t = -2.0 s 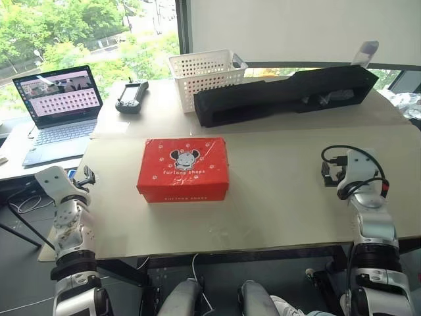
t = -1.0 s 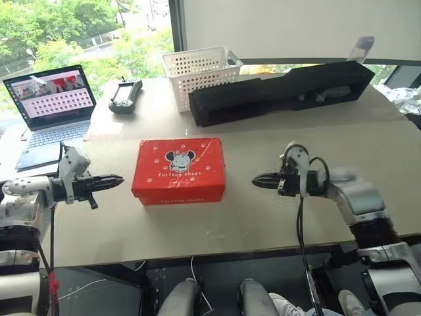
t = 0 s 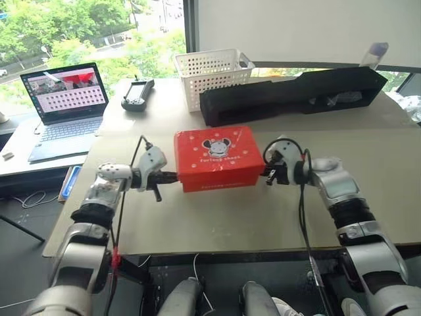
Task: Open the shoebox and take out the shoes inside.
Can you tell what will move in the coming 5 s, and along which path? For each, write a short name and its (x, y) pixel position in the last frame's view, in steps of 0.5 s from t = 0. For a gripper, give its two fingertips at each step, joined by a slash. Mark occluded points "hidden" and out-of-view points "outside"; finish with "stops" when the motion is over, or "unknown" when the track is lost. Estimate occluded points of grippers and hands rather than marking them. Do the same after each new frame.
red shoebox: (218, 159) (229, 157) (233, 157) (234, 157) (234, 157) (234, 156) (231, 150) (225, 141) (223, 138) stops
left gripper: (184, 176)/(184, 178) (182, 175)/(182, 177) (173, 178)/(173, 180) (173, 187)/(173, 189) (172, 191)/(172, 193) (173, 191)/(173, 193) (175, 191)/(175, 193) (179, 193)/(179, 195) (183, 194)/(183, 196) stops
right gripper: (256, 171)/(256, 172) (277, 175)/(277, 177) (296, 182)/(296, 184) (264, 193)/(264, 195) (249, 179)/(249, 181) (235, 161)/(235, 163) (235, 145)/(235, 147) (235, 119)/(235, 121) (233, 112)/(232, 118) (229, 139)/(222, 162) (222, 151)/(221, 171)

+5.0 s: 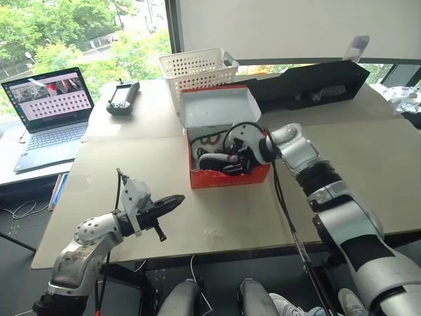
white and brown sneaker: (230, 159) (230, 158) (275, 150) (320, 142) (351, 149) (330, 156) (340, 159) stops
right gripper: (222, 151)/(221, 171) (222, 156)/(224, 164) (265, 150)/(267, 156) (308, 143)/(311, 148) (339, 151)/(342, 155) (332, 149)/(302, 165) (313, 138)/(306, 147) (242, 128)/(243, 132) (222, 146)/(226, 157) (218, 144)/(220, 154) (213, 142)/(213, 151)

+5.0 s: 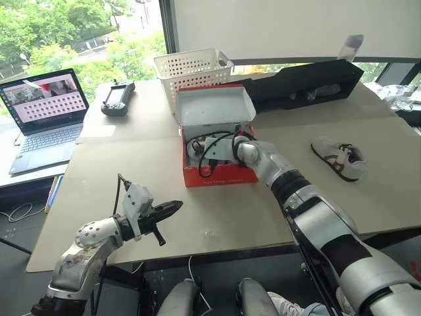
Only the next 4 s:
white and brown sneaker: (340, 159) (340, 159) (340, 159) (340, 159) (341, 159) (346, 157) (345, 156) (351, 158) (351, 158)
white and brown sneaker: (216, 145) (215, 139) (209, 119) (279, 71) (337, 140) (332, 169) (328, 167) (333, 169) (333, 169)
left gripper: (183, 202)/(182, 204) (182, 203)/(182, 204) (182, 203)/(182, 205) (185, 201)/(185, 203) (190, 202)/(190, 204) (192, 203)/(192, 205) (192, 203)/(192, 205) (193, 203)/(193, 205) (164, 171)/(165, 172)
right gripper: (213, 142)/(213, 151) (209, 137)/(210, 144) (203, 116)/(203, 120) (278, 69)/(278, 73) (338, 134)/(338, 138) (334, 164)/(334, 168) (331, 156)/(328, 166) (323, 155)/(323, 157) (318, 136)/(318, 138)

